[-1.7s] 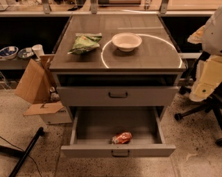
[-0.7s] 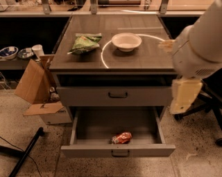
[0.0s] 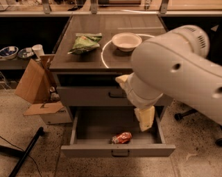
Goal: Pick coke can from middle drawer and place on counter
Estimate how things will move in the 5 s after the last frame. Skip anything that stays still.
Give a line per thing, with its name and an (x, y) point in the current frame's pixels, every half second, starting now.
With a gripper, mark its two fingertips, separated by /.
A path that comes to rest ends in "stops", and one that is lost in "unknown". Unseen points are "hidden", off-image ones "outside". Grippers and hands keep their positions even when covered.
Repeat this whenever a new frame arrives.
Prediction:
robot gripper with yellow fingers: (116, 79)/(145, 130) (105, 91)/(134, 131) (99, 101)/(128, 135) (99, 109)/(125, 138) (99, 112)/(125, 139) (99, 113)/(126, 139) (99, 113)/(126, 138) (100, 114)/(130, 137) (100, 117)/(130, 137) (101, 120)/(130, 138) (104, 124)/(131, 141)

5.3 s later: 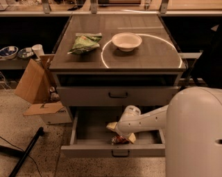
red coke can: (122, 138) (121, 138) (122, 138) (125, 137) (131, 135) (133, 130) (136, 127) (140, 122) (148, 115) (153, 113) (157, 111)
robot gripper with yellow fingers: (107, 127)/(134, 143) (109, 130)/(131, 143) (114, 132)/(131, 142) (121, 131)/(134, 141) (127, 128)/(139, 138) (130, 123)/(142, 135) (134, 119)/(145, 133) (138, 114)/(150, 128) (146, 106)/(160, 121) (149, 103)/(166, 120) (153, 99)/(172, 119)

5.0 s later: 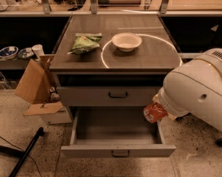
red coke can: (157, 111) (161, 109) (163, 106) (169, 87) (176, 67) (177, 52) (166, 45) (163, 41) (162, 41) (163, 41) (164, 40)
robot gripper with yellow fingers: (153, 99)/(172, 119) (156, 96)/(176, 117) (158, 93)/(178, 114) (164, 73)/(185, 93) (170, 54)/(192, 72) (171, 39)/(193, 55) (162, 32)/(182, 47) (160, 29)/(177, 44) stops

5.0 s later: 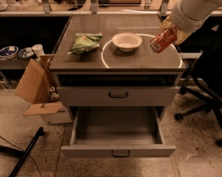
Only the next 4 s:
red coke can: (164, 40) (162, 40) (159, 40) (158, 39) (159, 39) (160, 39) (160, 41) (161, 43) (163, 46)
robot gripper with yellow fingers: (161, 29)/(176, 44) (158, 29)/(173, 44) (155, 29)/(170, 44) (154, 30)/(168, 44) (156, 29)/(168, 44) (157, 30)/(168, 45) (157, 32)/(168, 47) (157, 32)/(170, 49) (157, 29)/(174, 52)

